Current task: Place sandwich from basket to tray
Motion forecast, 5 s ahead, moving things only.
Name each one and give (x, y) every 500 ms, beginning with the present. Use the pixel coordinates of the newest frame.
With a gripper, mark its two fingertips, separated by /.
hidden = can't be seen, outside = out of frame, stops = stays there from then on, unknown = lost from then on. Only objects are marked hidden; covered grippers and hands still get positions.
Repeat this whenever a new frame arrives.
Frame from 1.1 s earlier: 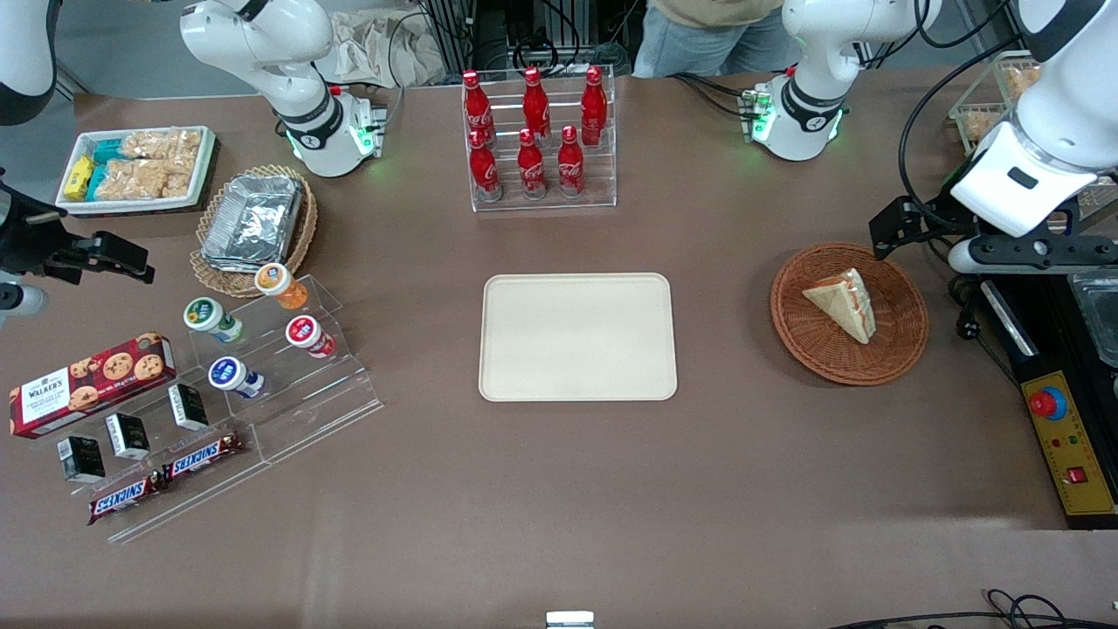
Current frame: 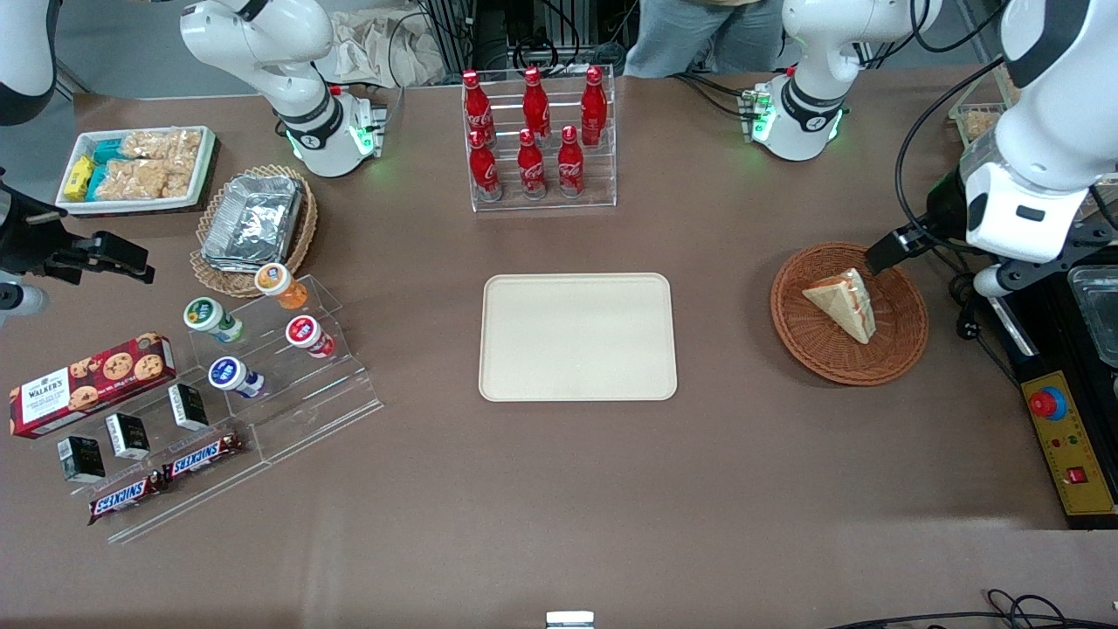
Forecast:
triangular sandwich: (844, 304) (844, 304) (844, 304) (844, 304) (844, 304) (844, 305) (844, 309) (840, 292) (789, 286) (695, 299) (665, 331)
gripper: (872, 271)/(929, 242) (893, 264)/(934, 224) (890, 269)/(921, 230) (856, 289)/(883, 255) (839, 302)/(865, 270) (825, 309)/(850, 278) (828, 306)/(839, 292) (853, 282)/(864, 271) (774, 255)/(789, 251) (677, 266)/(691, 265) (656, 307)/(669, 305)

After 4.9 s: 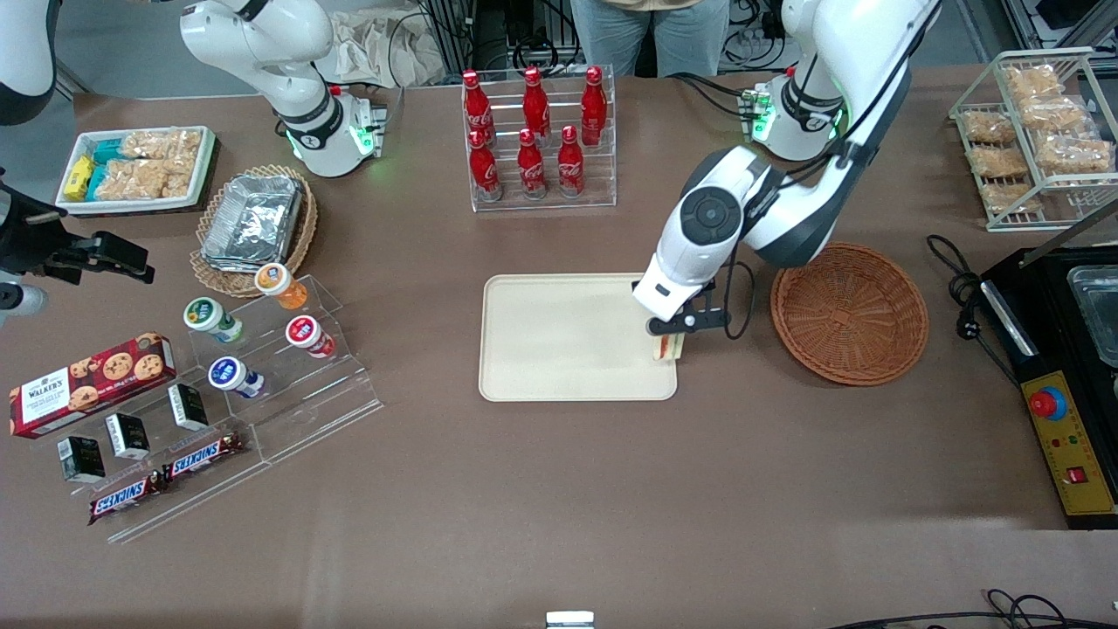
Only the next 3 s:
gripper: (658, 302)/(671, 300) (645, 317)/(657, 315) (645, 320)/(657, 319) (637, 322)/(666, 319) (629, 324)/(674, 320) (649, 344)/(701, 331) (727, 355)/(785, 339)

